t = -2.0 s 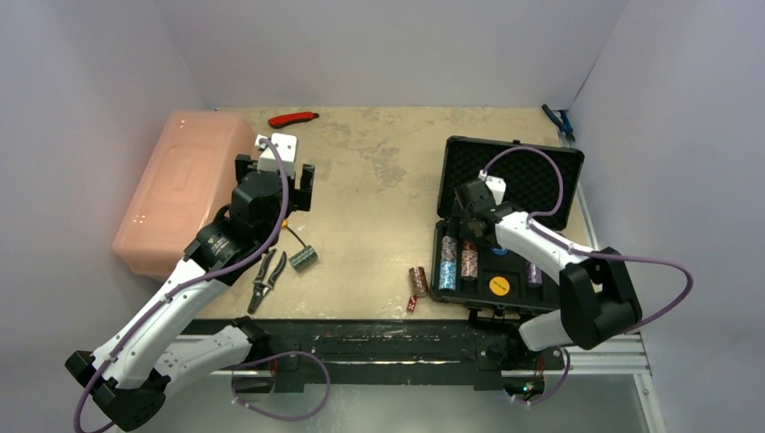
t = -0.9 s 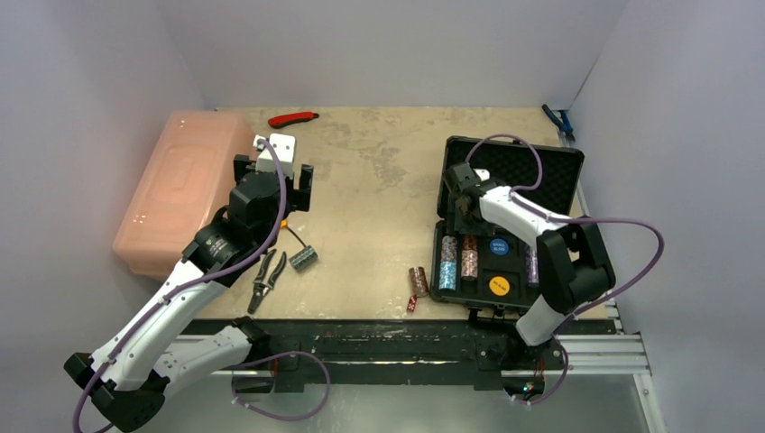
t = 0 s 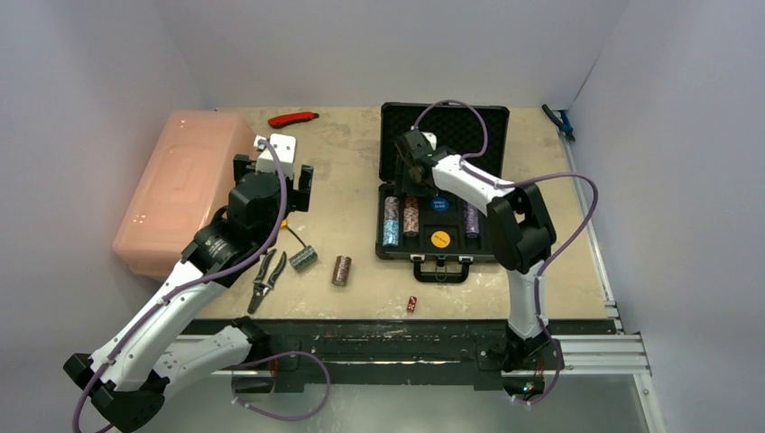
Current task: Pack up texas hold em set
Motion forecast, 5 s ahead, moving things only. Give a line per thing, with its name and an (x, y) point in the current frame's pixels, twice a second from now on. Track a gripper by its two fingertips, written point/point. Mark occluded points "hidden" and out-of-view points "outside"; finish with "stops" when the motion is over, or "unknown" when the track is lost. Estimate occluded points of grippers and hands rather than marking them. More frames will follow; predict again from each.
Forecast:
brown poker chip stack: (342, 270) (316, 263) (316, 263) (321, 269) (329, 281) (344, 295) (345, 296) (345, 297) stops
green poker chip stack: (304, 258) (300, 255) (300, 255) (304, 259) (312, 271) hidden hidden (326, 288) stops
robot's left gripper: (264, 172)/(302, 178) (265, 172)/(303, 178) (266, 171)/(304, 178) (277, 196)/(315, 200) (305, 260)/(339, 267) (321, 287)/(345, 296) (329, 296)/(350, 305) (337, 296)/(351, 303) (343, 295)/(355, 301) stops
robot's right gripper: (400, 194)/(420, 196) (383, 180)/(414, 184) (388, 158)/(421, 163) (416, 199)/(449, 202) (417, 229)/(448, 229) (419, 229)/(450, 229) (419, 231)/(450, 231) (421, 233)/(452, 233) (422, 236)/(454, 236) stops

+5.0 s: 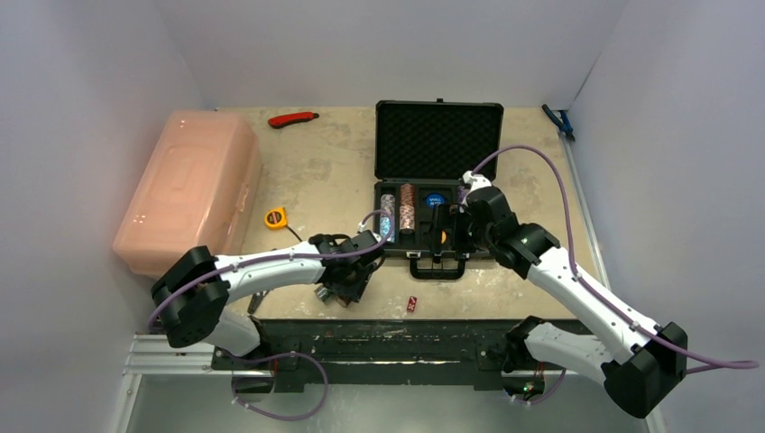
brown poker chip stack: (351, 295) (351, 293) hidden (410, 245) (462, 228) (483, 213) (487, 204) (485, 199) (486, 204) stops
green poker chip stack: (326, 291) (329, 292) (336, 294) (345, 305) (357, 322) stops
robot's left gripper: (345, 294)/(356, 300) (346, 291)/(358, 297) (356, 278)/(368, 284) (406, 246)/(419, 250) (459, 228)/(472, 230) (481, 217)/(492, 216) (488, 211)/(499, 207) (482, 202)/(492, 198) (479, 199)/(503, 188) (479, 197)/(501, 187) (491, 210)/(503, 210)
robot's right gripper: (424, 239)/(456, 239) (425, 240)/(456, 239) (430, 238)/(461, 239) (472, 184)/(505, 202) (522, 177)/(546, 207) (539, 177)/(560, 208) (536, 179)/(557, 210) (532, 182)/(554, 212) stops

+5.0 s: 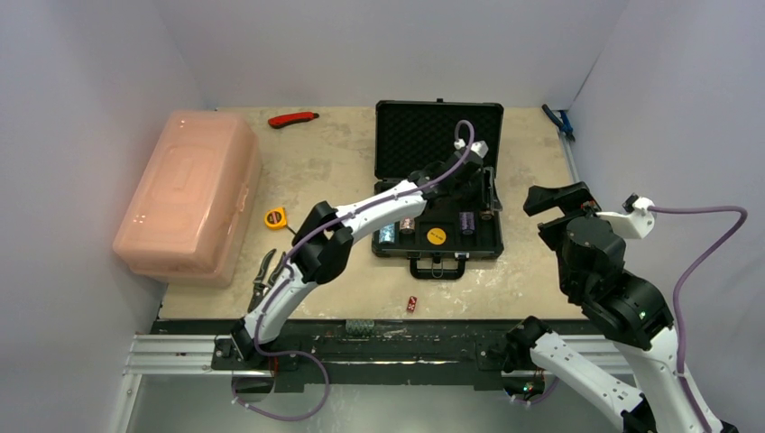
robot's left gripper: (490, 209)/(503, 208) (495, 221)/(500, 221) (496, 218)/(500, 218) (490, 198)/(495, 198) (472, 182)/(497, 186) (393, 149)/(423, 152) (293, 155)/(331, 154) (273, 164)/(312, 161) (256, 163)/(297, 158) (241, 163)/(283, 155) (229, 166)/(271, 155)
robot's right gripper: (531, 184)/(553, 214) (529, 185)/(552, 215) (527, 186)/(551, 216) (522, 187)/(547, 216) (518, 185)/(546, 211) (485, 185)/(519, 196) (430, 206)/(462, 216) (378, 256)/(414, 259) (350, 278)/(388, 280) (346, 286)/(384, 290) (340, 300)/(377, 304)

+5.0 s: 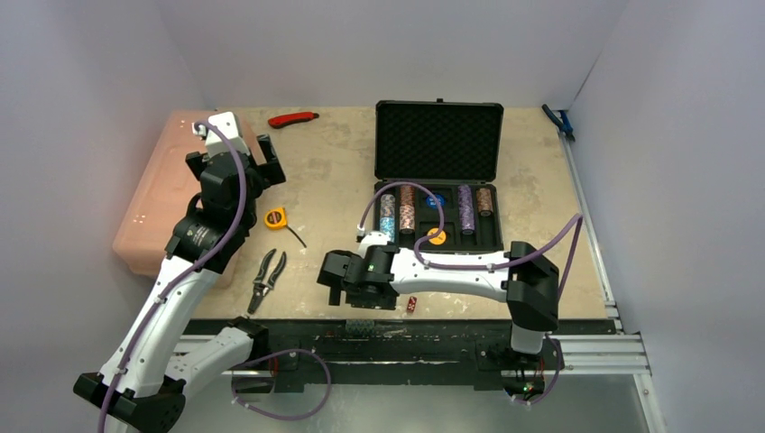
green poker chip stack: (360, 327) (360, 327) (360, 327) (360, 327) hidden hidden hidden (375, 282) (374, 292) hidden hidden
robot's right gripper: (341, 300)/(377, 304) (343, 315)/(379, 319) (343, 323)/(378, 326) (349, 324)/(374, 326) (347, 317)/(371, 318) (350, 296)/(374, 297) (358, 276)/(389, 277) (361, 271)/(393, 273) (363, 290)/(387, 291) (360, 306)/(385, 306) (361, 288)/(387, 290)

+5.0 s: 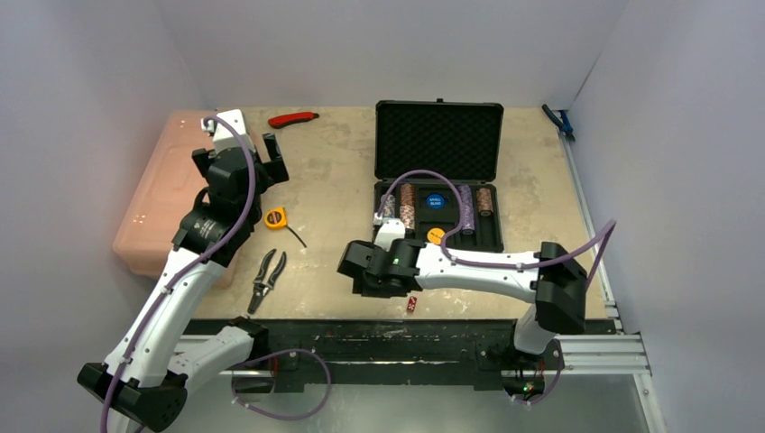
robot's right gripper: (363, 284)/(389, 286) (417, 236)/(441, 248) (455, 218)/(477, 235) (484, 212)/(501, 232) (489, 216)/(502, 238) (488, 216)/(497, 238) (488, 218)/(496, 240) (486, 215)/(496, 242) (485, 210)/(496, 239) (487, 214)/(502, 243) (487, 233)/(500, 256)

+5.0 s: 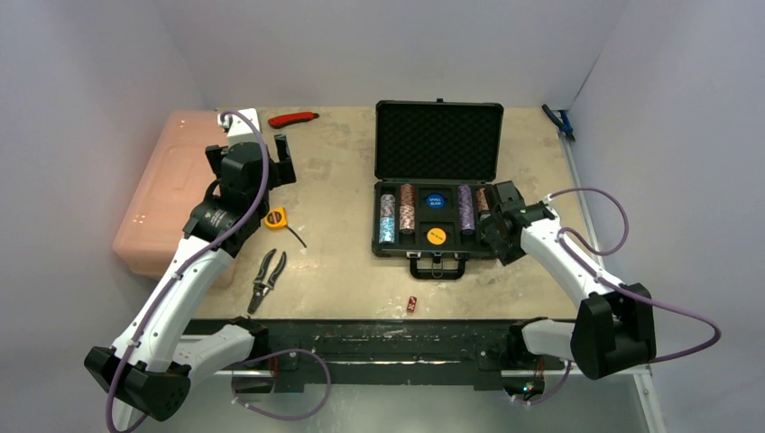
robot's right gripper: (487, 233)/(501, 256) (487, 232)/(497, 248) (486, 231)/(492, 241) (482, 227)/(487, 236) (481, 224)/(491, 236) (480, 198)/(502, 223) (483, 194)/(508, 214) (464, 210)/(495, 224) (434, 245)/(466, 249) (414, 274)/(433, 278) (406, 292)/(422, 296)

